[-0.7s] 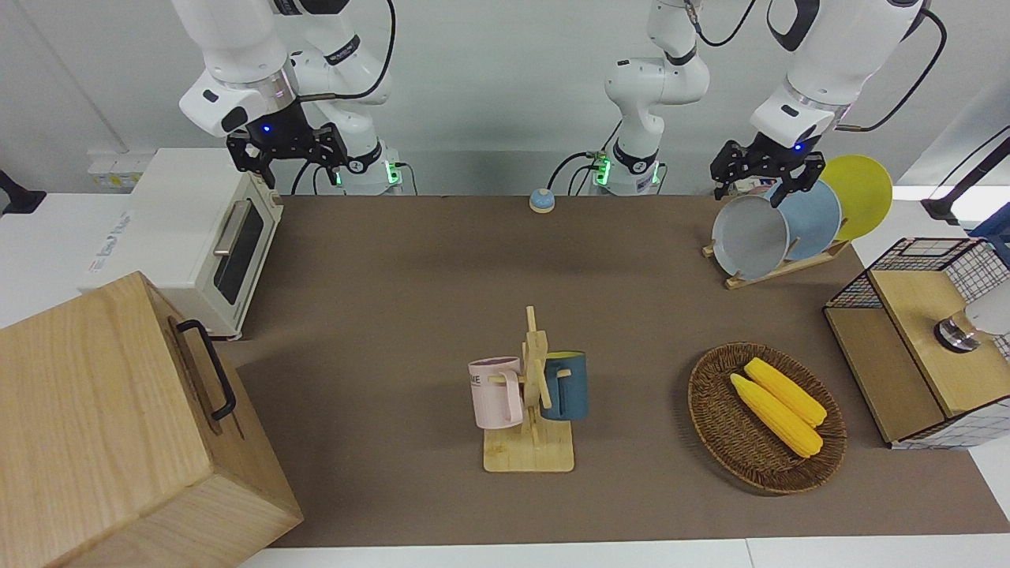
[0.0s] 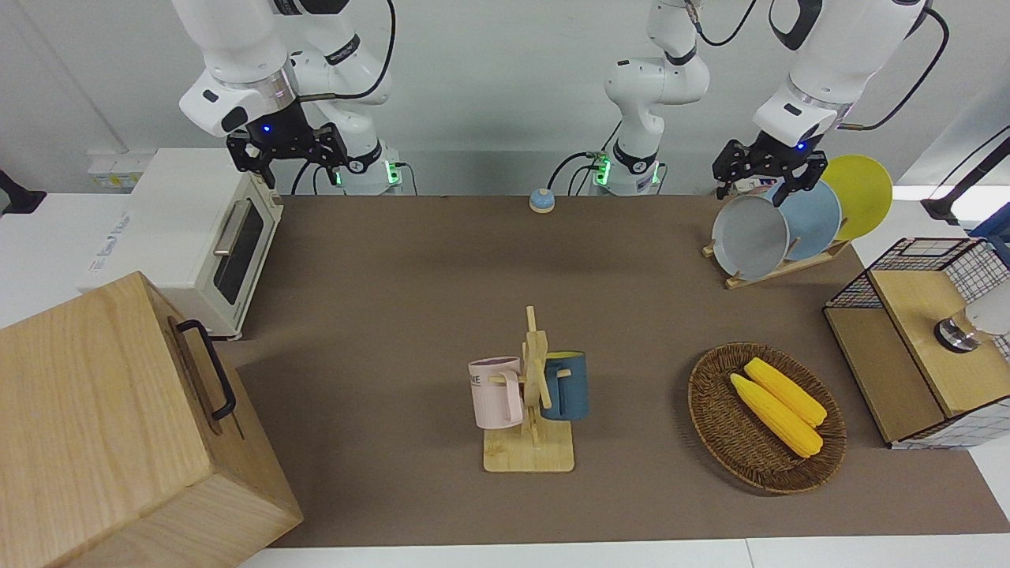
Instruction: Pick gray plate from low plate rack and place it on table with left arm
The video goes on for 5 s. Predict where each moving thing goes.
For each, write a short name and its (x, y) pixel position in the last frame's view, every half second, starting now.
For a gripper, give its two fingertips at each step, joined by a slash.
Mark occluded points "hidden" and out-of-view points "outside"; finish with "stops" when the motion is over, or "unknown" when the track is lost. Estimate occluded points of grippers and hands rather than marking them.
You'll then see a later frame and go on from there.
gray plate: (750, 237) (750, 237) (750, 237) (750, 237) (750, 237) (750, 237) (750, 237) (750, 237) (751, 235) (756, 230) (768, 212)
robot's left gripper: (722, 197)/(774, 203) (723, 195)/(774, 201) (738, 191)/(787, 192) (752, 186)/(800, 183) (759, 199)/(803, 194) (759, 216)/(801, 210) (757, 222)/(797, 217) (757, 223)/(792, 216) (770, 223)/(776, 222) (776, 218)/(781, 217) (791, 196)/(797, 195)

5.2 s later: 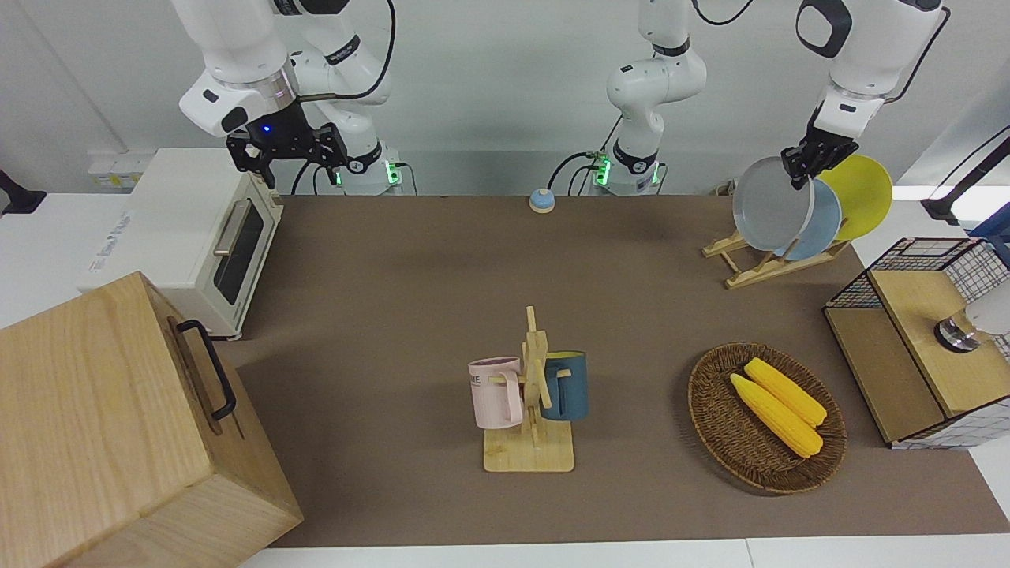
gray plate: (773, 204) (736, 209) (699, 214) (667, 219) (655, 227) (645, 235) (642, 242) (642, 246) (644, 252) (638, 263) (638, 263)
robot's left gripper: (796, 187)/(802, 185) (778, 191)/(784, 190) (725, 206)/(731, 206) (692, 211)/(697, 213) (673, 220)/(678, 222) (670, 233)/(675, 235) (662, 243)/(666, 245) (666, 245)/(672, 248) (667, 245)/(682, 251) (672, 246)/(689, 253) (695, 243)/(720, 249)

